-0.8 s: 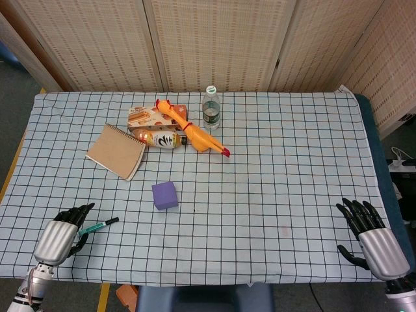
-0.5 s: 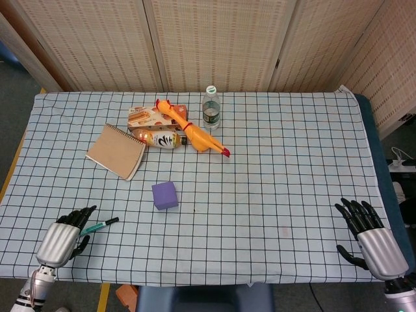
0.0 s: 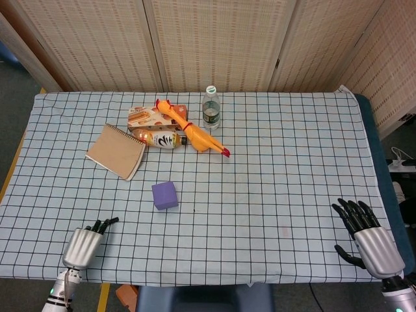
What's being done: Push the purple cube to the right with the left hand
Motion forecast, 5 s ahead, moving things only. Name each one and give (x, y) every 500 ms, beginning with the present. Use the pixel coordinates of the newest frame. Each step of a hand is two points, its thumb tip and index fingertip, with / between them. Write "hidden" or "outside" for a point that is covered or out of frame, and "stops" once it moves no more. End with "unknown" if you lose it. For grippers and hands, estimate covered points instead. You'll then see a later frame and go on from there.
purple cube: (165, 196) (165, 196) (165, 196) (165, 196) (165, 196) (165, 196) (171, 195) (181, 193) (190, 190) (199, 187) (211, 185)
green marker with black cap: (99, 226) (99, 226) (97, 227) (96, 224) (100, 207) (120, 201) (137, 198) (150, 195) (159, 191) (168, 189) (181, 189)
left robot hand: (99, 235)/(109, 220) (98, 232)/(105, 218) (97, 231)/(102, 218) (96, 228)/(101, 215) (99, 211)/(105, 199) (120, 205)/(126, 194) (137, 202)/(144, 191) (151, 200)/(158, 189) (160, 196)/(167, 185) (168, 193)/(176, 183) (181, 193)/(190, 182)
right robot hand: (335, 246)/(332, 205) (336, 246)/(332, 205) (336, 246)/(332, 205) (335, 247)/(331, 206) (335, 246)/(331, 205) (334, 245)/(329, 204) (335, 244)/(331, 203) (339, 244)/(337, 202) (343, 242)/(342, 200) (347, 240)/(347, 197) (351, 238)/(352, 196)

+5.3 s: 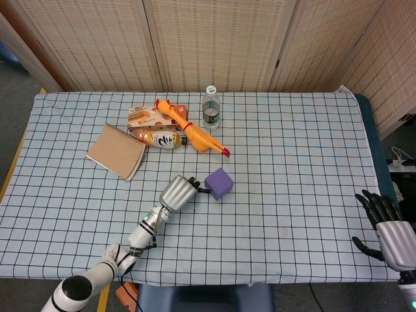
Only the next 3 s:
purple cube: (219, 183) (226, 179) (230, 177) stops
green marker with black cap: (190, 189) (197, 184) (202, 182) (184, 187) (136, 200) (120, 205) (124, 204)
left robot hand: (190, 192)/(199, 182) (197, 188)/(206, 178) (203, 186)/(212, 177) (184, 191)/(193, 181) (135, 204)/(143, 194) (120, 209)/(127, 198) (115, 213)/(128, 191)
right robot hand: (353, 237)/(356, 195) (356, 236)/(360, 193) (357, 235)/(363, 191) (352, 237)/(356, 194) (339, 242)/(339, 200) (337, 244)/(336, 202) (340, 246)/(339, 203)

